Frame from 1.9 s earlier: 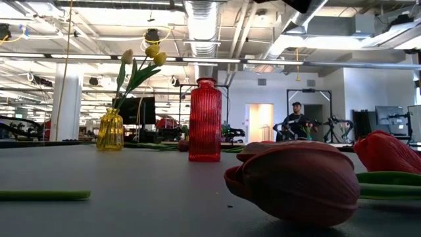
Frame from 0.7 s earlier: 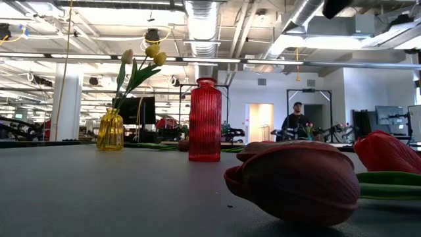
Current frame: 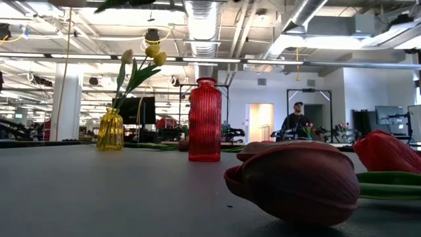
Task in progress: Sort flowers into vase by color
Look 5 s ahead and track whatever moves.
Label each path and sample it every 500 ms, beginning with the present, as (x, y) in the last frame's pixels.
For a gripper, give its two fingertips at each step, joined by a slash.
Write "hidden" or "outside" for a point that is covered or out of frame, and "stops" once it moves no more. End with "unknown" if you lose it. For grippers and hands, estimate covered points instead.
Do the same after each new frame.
pale peach tulip: (109, 3) (112, 14) (128, 17) (128, 16) (129, 16) (129, 17) (142, 20) (158, 23) (177, 21) (196, 20) (212, 18)
robot's left gripper: outside (172, 16)/(172, 16) (180, 26)/(180, 26) (180, 27)/(180, 27) (177, 30)/(177, 30) (176, 31)/(176, 31) (177, 33)/(178, 29) (177, 14)/(181, 6) (159, 8)/(164, 1) outside (197, 3)/outside
robot's right gripper: (234, 3)/outside (214, 17)/(213, 6) (213, 32)/(208, 22) (206, 40)/(201, 31) (196, 41)/(193, 35) (194, 39)/(193, 37) (198, 45)/(197, 44) (217, 57)/(217, 57) outside outside (202, 2)/(202, 2)

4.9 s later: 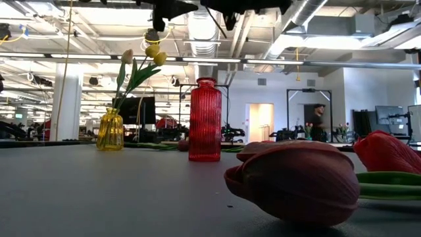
pale peach tulip: (212, 18) (211, 18) (210, 17) (209, 16) (148, 19) (124, 27) (111, 36) (117, 46) (117, 45) (112, 43) (109, 47)
robot's left gripper: (198, 6)/outside (196, 0)/outside outside outside (147, 26)/(147, 26) (117, 45)/(117, 45) (112, 52)/(112, 52) (118, 63)/(118, 63) (117, 62)/(118, 62) (113, 57)/(113, 57) (110, 59)/(110, 59)
robot's right gripper: (202, 1)/(202, 2) (203, 2)/(203, 2) (203, 2)/(203, 2) (203, 0)/(203, 6) (212, 8)/(210, 23) stops

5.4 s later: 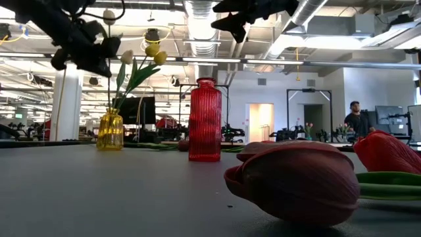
pale peach tulip: (109, 55) (104, 63) (106, 59) (108, 62) (106, 62) (105, 62) (105, 62) (104, 62) stops
robot's left gripper: (111, 76)/(111, 76) (107, 90)/(107, 90) (110, 92)/(111, 92) (102, 92)/(111, 92) (95, 98)/(105, 95) (82, 106)/(93, 97) (52, 112)/(68, 101) (67, 89)/(75, 75) (85, 51)/(84, 27) (74, 70)/(68, 47) (72, 79)/(67, 57)
robot's right gripper: (213, 9)/(211, 25) (214, 10)/(212, 26) (213, 10)/(211, 25) (213, 10)/(211, 25) (214, 10)/(211, 25) (214, 10)/(212, 26) (219, 20)/(217, 35) (221, 24)/(219, 38) (231, 71)/(232, 81) (238, 125)/(241, 126) (237, 141)/(238, 139)

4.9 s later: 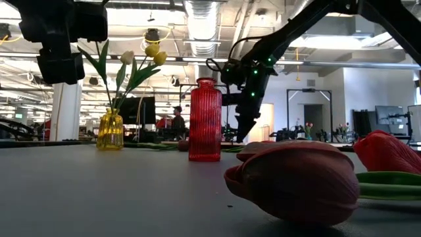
red tulip: (242, 149) (243, 150) (258, 139) (280, 104) (274, 64) (261, 31) (251, 16) (243, 18) (239, 22) stops
robot's left gripper: (72, 81)/(67, 59) (79, 79)/(75, 57) (75, 77)/(70, 55) (75, 76)/(68, 54) (91, 69)/(85, 47) (102, 73)/(97, 53) (102, 73)/(98, 53) (102, 73)/(97, 53) (100, 72)/(95, 52) stops
robot's right gripper: (238, 141)/(240, 139) (242, 150)/(243, 150) (253, 153)/(253, 153) (289, 102)/(289, 102) (284, 60)/(284, 59) (267, 20)/(267, 20) (259, 1)/(259, 1) (253, 2)/(252, 2) (251, 6)/(250, 5) (247, 15)/(247, 14) (248, 16)/(248, 15)

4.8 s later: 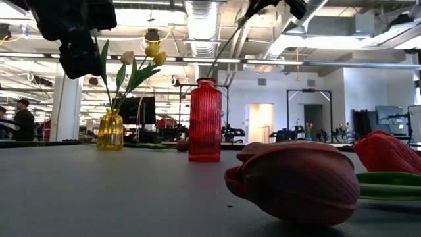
red tulip: (238, 26) (238, 24) (235, 25) (230, 25) (222, 34) (219, 40) stops
robot's left gripper: (100, 73)/(93, 53) (100, 73)/(93, 53) (100, 73)/(93, 53) (100, 73)/(93, 53) (100, 73)/(93, 53) (100, 73)/(93, 53) (104, 74)/(97, 55) (112, 75)/(105, 58) (114, 75)/(104, 60) (130, 68)/(123, 55) (117, 78)/(118, 61)
robot's right gripper: (248, 16)/(248, 15) (247, 14)/(246, 13) (244, 16)/(242, 14) (240, 14)/(236, 9) (241, 17)/(229, 1) (238, 4)/outside outside outside outside/(400, 48) outside outside

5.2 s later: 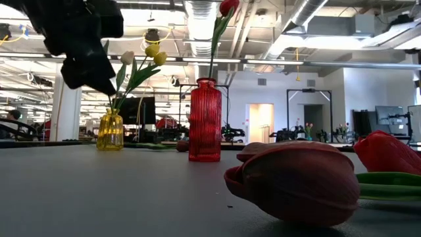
red tulip: (391, 155) (391, 155) (391, 155) (379, 156) (333, 121) hidden hidden hidden (200, 34) (201, 37) (200, 38)
robot's left gripper: (113, 93)/(112, 78) (111, 111)/(103, 95) (114, 109)/(105, 93) (111, 109)/(101, 93) (111, 109)/(100, 93) (111, 108)/(100, 91) (119, 59)/(109, 33) (124, 32)/(119, 11) (122, 47)/(118, 26) stops
robot's right gripper: outside outside outside outside outside (324, 42)/(324, 42) outside outside outside outside (190, 2)/(190, 2)

